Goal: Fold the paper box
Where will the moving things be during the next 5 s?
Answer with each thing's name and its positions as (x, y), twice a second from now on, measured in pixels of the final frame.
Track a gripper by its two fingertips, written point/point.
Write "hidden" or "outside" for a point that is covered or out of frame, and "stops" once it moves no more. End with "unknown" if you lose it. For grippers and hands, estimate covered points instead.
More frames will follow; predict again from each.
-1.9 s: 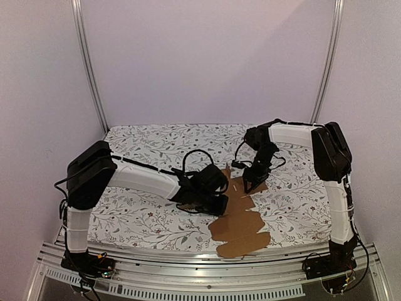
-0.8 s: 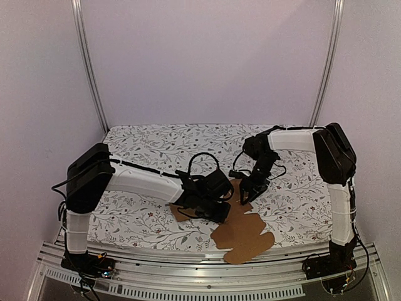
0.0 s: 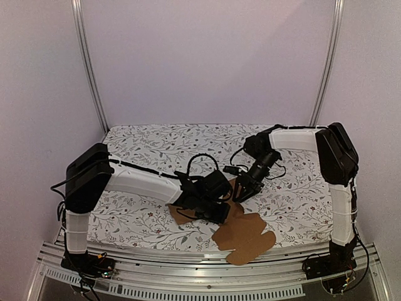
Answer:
brown cardboard box: (229, 221) (230, 220) (230, 220) (230, 219) (230, 219) (230, 217) (231, 214) (232, 211) (233, 210) (233, 208) (235, 205)
robot's left gripper: (223, 220)/(223, 220) (222, 220)/(222, 220) (221, 219)/(221, 219) (217, 219)/(217, 219) (218, 218)/(218, 218) (218, 218)/(218, 218) (218, 214)/(218, 214) (198, 209)/(203, 212) (168, 198)/(182, 196) (190, 198)/(193, 197) (199, 187)/(199, 187)
robot's right gripper: (234, 201)/(239, 202) (232, 209)/(236, 211) (235, 211)/(236, 211) (236, 211)/(237, 211) (236, 211)/(237, 211) (236, 211)/(237, 211) (239, 209)/(239, 208) (240, 205)/(241, 205) (242, 202)/(243, 202) (242, 202)/(245, 200) (268, 130)/(283, 120)

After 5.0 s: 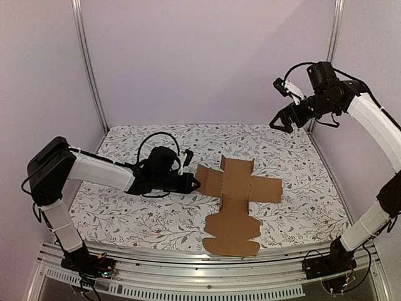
brown cardboard box: (236, 205) (235, 214) (234, 214) (233, 210) (234, 209) (231, 197) (230, 206) (230, 214) (233, 213) (240, 218) (245, 218)
robot's left gripper: (200, 186)/(200, 186) (202, 189)/(202, 189) (201, 189)/(201, 189) (200, 186)/(200, 186) (202, 186)/(202, 186) (186, 186)/(193, 190) (153, 184)/(165, 184) (169, 190)/(178, 191) (193, 191)/(200, 194) (200, 200)/(206, 205) (210, 201)/(217, 208)
robot's right gripper: (269, 127)/(284, 116) (258, 164)/(262, 153) (257, 172)/(260, 162) (255, 174)/(257, 170) (255, 172)/(255, 172) (254, 161)/(255, 160) (243, 168)/(243, 168) (236, 176)/(236, 176) (237, 175)/(237, 175) (240, 180)/(240, 180) (242, 183)/(242, 183)

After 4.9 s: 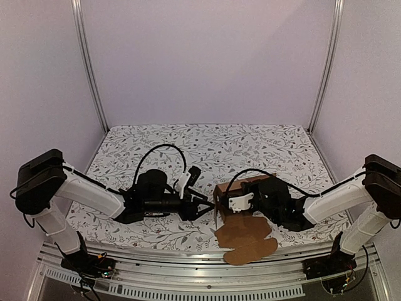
robot's left gripper: (207, 200)/(214, 207) (217, 205)/(225, 212) (216, 200)/(227, 208) (220, 208)/(231, 222) (218, 203)/(230, 215) (202, 201)/(214, 216) (173, 187)/(186, 197) (196, 198)/(206, 208) (211, 196)/(221, 208) (216, 198)/(226, 209) (209, 200)/(220, 211)

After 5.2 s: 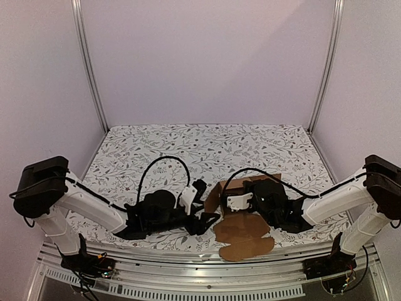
brown cardboard box: (243, 216) (241, 215) (239, 214) (239, 213) (238, 212) (238, 212) (238, 215) (234, 203) (237, 211) (243, 215) (245, 217)
robot's left gripper: (207, 205)/(219, 216) (206, 200)/(208, 202) (205, 198)/(205, 198) (204, 196)/(205, 196) (205, 195)/(206, 195) (206, 195)/(206, 195) (194, 190)/(206, 197) (159, 181)/(175, 184) (185, 190)/(198, 197) (207, 207)/(217, 218) (213, 203)/(226, 215)
robot's right gripper: (244, 182)/(244, 182) (244, 180)/(244, 180) (244, 190)/(245, 174) (244, 189)/(244, 173) (247, 182)/(247, 170) (249, 179)/(249, 176) (247, 180)/(247, 179) (241, 165)/(241, 165) (239, 182)/(239, 181) (241, 186)/(241, 185) (244, 188)/(244, 188)

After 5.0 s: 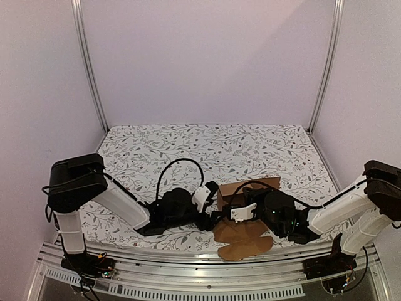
brown cardboard box: (246, 217) (245, 218) (241, 220) (234, 221) stops
robot's left gripper: (213, 202)/(226, 214) (218, 196)/(232, 209) (217, 195)/(224, 200) (220, 194)/(223, 196) (222, 195)/(225, 197) (225, 195)/(228, 197) (229, 194)/(233, 198) (230, 195)/(234, 198) (231, 193)/(234, 196) (232, 192)/(234, 193) (229, 190)/(235, 194)
robot's right gripper: (244, 189)/(244, 188) (245, 189)/(245, 189) (243, 192)/(243, 191) (242, 197)/(243, 181) (250, 195)/(252, 173) (239, 192)/(244, 185) (238, 191)/(242, 190) (239, 191)/(242, 191) stops

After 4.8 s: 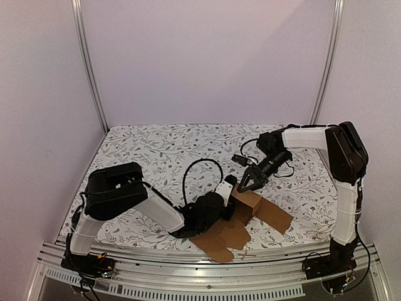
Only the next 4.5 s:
brown cardboard box: (237, 221) (236, 223) (236, 222) (236, 222) (237, 223) (236, 223) (233, 221) (225, 217) (218, 215) (224, 218)
robot's left gripper: (231, 192)/(232, 192) (221, 193)/(232, 200) (202, 195)/(215, 205) (215, 164)/(232, 175) (226, 181)/(237, 189) (219, 186)/(230, 192) (213, 186)/(225, 190) (199, 192)/(212, 197) (199, 180)/(212, 188) (205, 183)/(216, 190)
robot's right gripper: (239, 192)/(241, 194) (238, 194)/(242, 195) (239, 193)/(243, 194) (244, 183)/(248, 181) (262, 188)/(266, 186) (268, 204)/(272, 197) (271, 204)/(272, 201) (253, 187)/(253, 187) (244, 187)/(244, 184) (246, 189)/(247, 182)

